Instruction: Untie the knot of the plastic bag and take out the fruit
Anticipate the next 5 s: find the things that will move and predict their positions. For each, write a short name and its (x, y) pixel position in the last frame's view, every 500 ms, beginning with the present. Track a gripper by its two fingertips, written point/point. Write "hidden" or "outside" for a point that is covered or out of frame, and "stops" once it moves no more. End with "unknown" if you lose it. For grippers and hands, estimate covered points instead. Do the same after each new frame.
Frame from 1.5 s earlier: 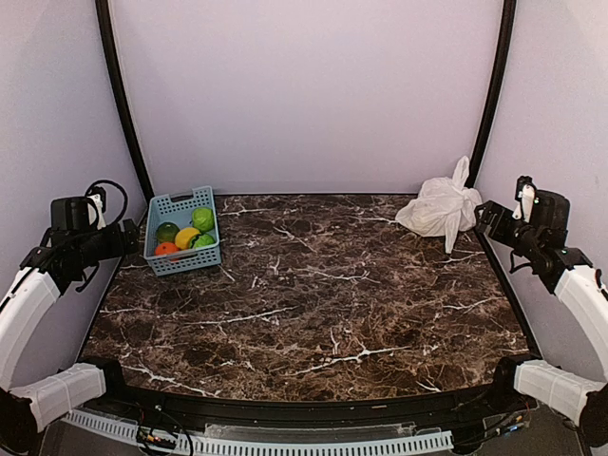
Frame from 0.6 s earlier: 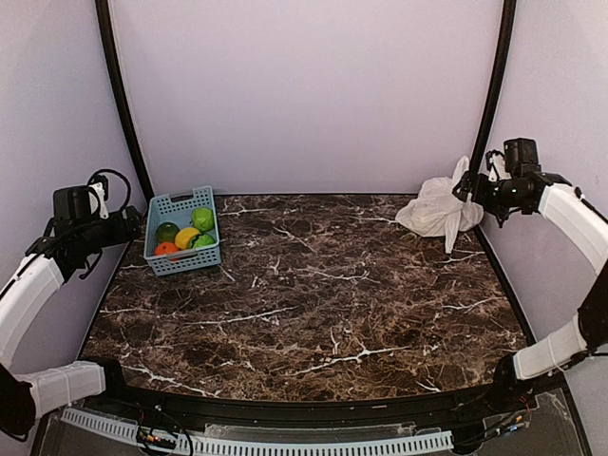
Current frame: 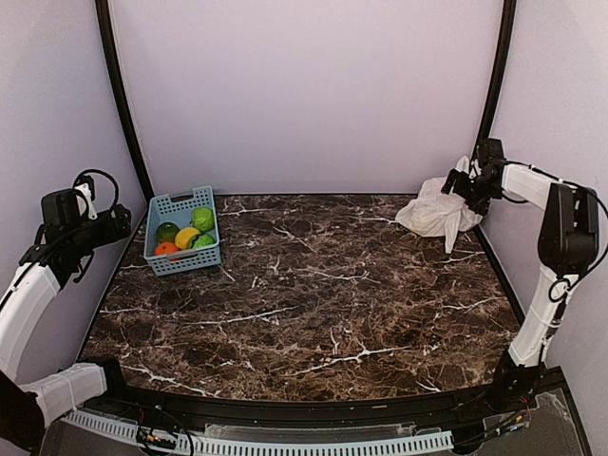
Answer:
white plastic bag: (441, 207) (439, 207) (437, 207) (440, 201) (439, 185) (412, 222) (361, 282) (335, 303) (329, 307) (335, 312) (338, 313)
robot's left gripper: (96, 224)/(129, 213) (94, 224)/(127, 213) (94, 225)/(127, 215) (98, 227)/(129, 219) (108, 226)/(138, 221) (161, 210)/(188, 211) (204, 240)/(231, 240) (216, 250)/(242, 248) (234, 271)/(260, 273) (272, 320)/(300, 328) (309, 334)/(338, 347)
robot's right gripper: (443, 190)/(469, 206) (447, 188)/(469, 205) (445, 196)/(454, 203) (455, 181)/(456, 181) (467, 146)/(468, 146) (425, 192)/(425, 192) (359, 250)/(360, 250) (329, 274)/(329, 273) (319, 268)/(342, 262) (359, 232)/(391, 233) (355, 258)/(378, 260)

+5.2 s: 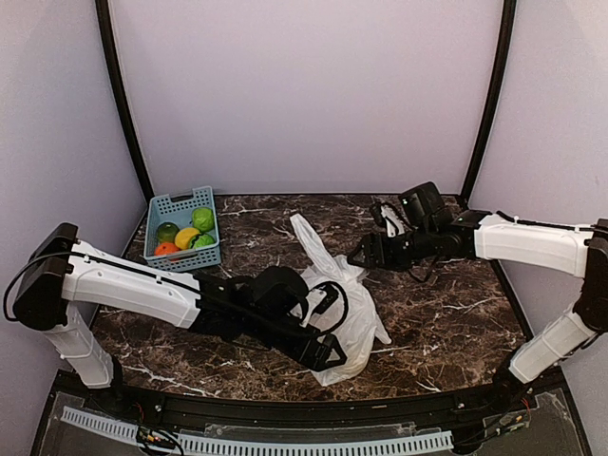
white plastic bag: (338, 313) (339, 313) (339, 312) (321, 298) (304, 288) (301, 286) (301, 286) (299, 288) (293, 297) (288, 305) (288, 305)
robot's left gripper: (316, 346)/(345, 361) (320, 351)/(335, 359) (325, 350)/(326, 350) (289, 298)/(290, 298) (257, 288)/(258, 288) (239, 270)/(259, 273) (223, 253)/(252, 252) (227, 256)/(256, 255) (243, 265)/(268, 265) (264, 290)/(289, 298) (274, 291)/(295, 299)
robot's right gripper: (349, 260)/(370, 263) (350, 260)/(359, 262) (353, 260)/(353, 260) (355, 262)/(355, 262) (359, 257)/(367, 258) (345, 248)/(362, 245) (326, 258)/(351, 253) (317, 260)/(333, 257) (309, 289)/(324, 284) (317, 274)/(337, 267) (320, 269)/(343, 262)

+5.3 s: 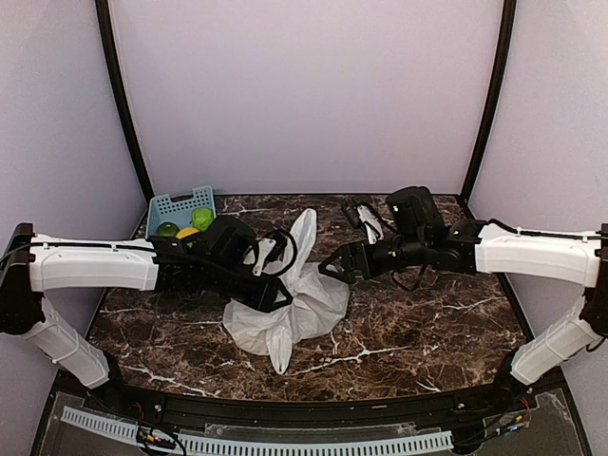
robot's left gripper: (279, 296)/(291, 300) (284, 293)/(285, 294) (284, 293)/(285, 293) (284, 292)/(284, 292) (283, 290)/(284, 291) (274, 286)/(275, 286) (262, 285)/(272, 287) (263, 283)/(283, 287) (272, 281)/(283, 283) (278, 283)/(279, 283) (278, 283)/(279, 283)
robot's right gripper: (321, 269)/(344, 262) (309, 266)/(331, 255) (293, 277)/(314, 265) (293, 282)/(310, 273) (299, 279)/(299, 279) (306, 276)/(306, 275) (310, 274)/(312, 273) (305, 273)/(318, 268) (299, 265)/(311, 259) (293, 276)/(304, 271) (294, 276)/(296, 275)

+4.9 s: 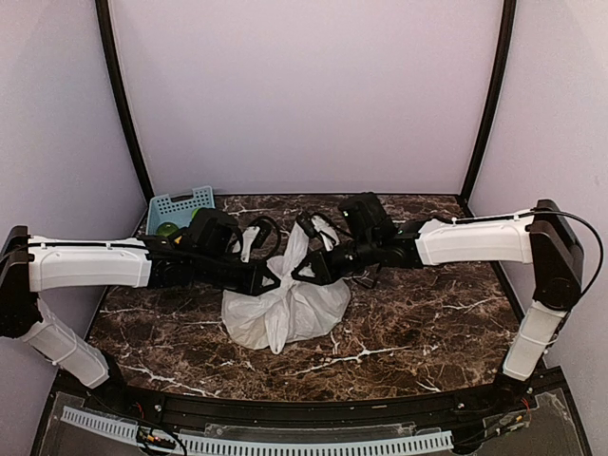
robot's left gripper: (278, 283)/(279, 283) (276, 281)/(277, 281) (272, 272)/(273, 272) (265, 276)/(265, 276) (264, 278)/(265, 279) (266, 281)/(266, 281) (266, 281)/(266, 281) (265, 281)/(266, 281) (265, 281)/(265, 281) (264, 279)/(265, 279) (254, 288)/(255, 288)
robot's right gripper: (293, 276)/(298, 274) (298, 273)/(298, 273) (311, 267)/(312, 267) (319, 268)/(320, 268) (316, 268)/(330, 263) (304, 257)/(316, 251) (298, 265)/(306, 260) (292, 276)/(298, 271) (296, 281)/(301, 277) (310, 267)/(311, 267) (323, 274)/(324, 273)

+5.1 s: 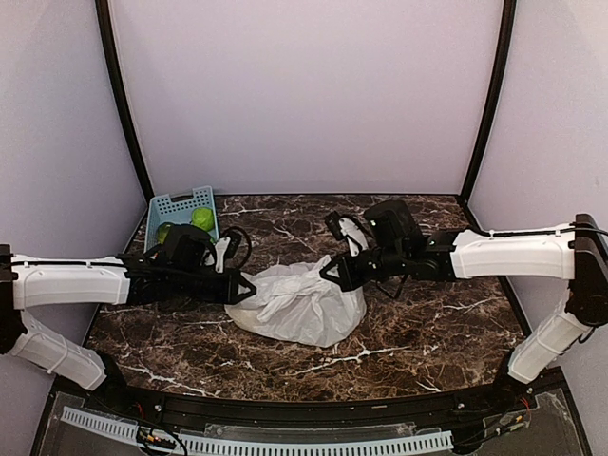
robot's left gripper: (253, 289)/(254, 289) (246, 258)/(262, 262) (280, 251)/(295, 260) (285, 267)/(303, 281) (284, 272)/(304, 291) (283, 271)/(298, 284) (289, 275)/(291, 276) (283, 273)/(284, 274) (264, 271)/(265, 272) stops
robot's right gripper: (323, 273)/(323, 273) (322, 270)/(322, 270) (321, 270)/(322, 269) (321, 269)/(321, 269) (320, 270)/(320, 270) (318, 270)/(319, 270) (319, 269)/(320, 268) (324, 265)/(325, 264) (339, 263)/(340, 263) (330, 258)/(346, 255) (313, 260)/(329, 255)

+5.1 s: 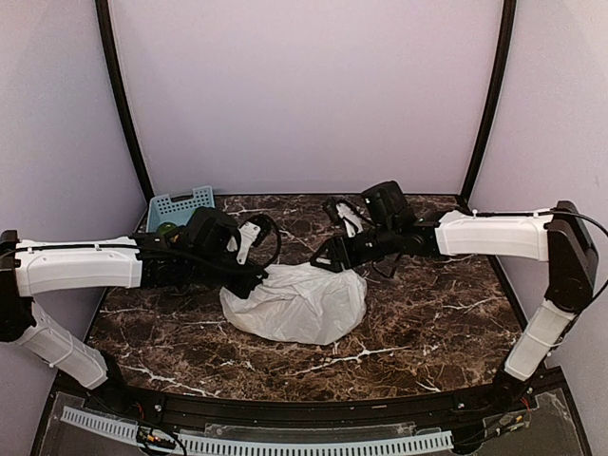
white plastic bag: (295, 303) (295, 301) (300, 298) (304, 297) (305, 293) (306, 293) (306, 293) (306, 292) (306, 285) (311, 225) (327, 220)
robot's left gripper: (265, 276)/(266, 276) (263, 274)/(264, 274) (259, 272)/(259, 272) (254, 279)/(254, 280) (241, 266)/(254, 273) (246, 225)/(275, 235) (258, 220)/(290, 225) (271, 224)/(296, 228) (287, 218)/(288, 219) (229, 87)/(229, 87) (262, 123)/(263, 123)
robot's right gripper: (312, 262)/(328, 257) (319, 258)/(319, 258) (340, 247)/(340, 246) (357, 255)/(357, 255) (368, 232)/(380, 233) (360, 202)/(387, 202) (329, 214)/(352, 211) (313, 218)/(332, 214) (322, 210)/(323, 210) (395, 96)/(396, 96) (392, 123)/(392, 123)

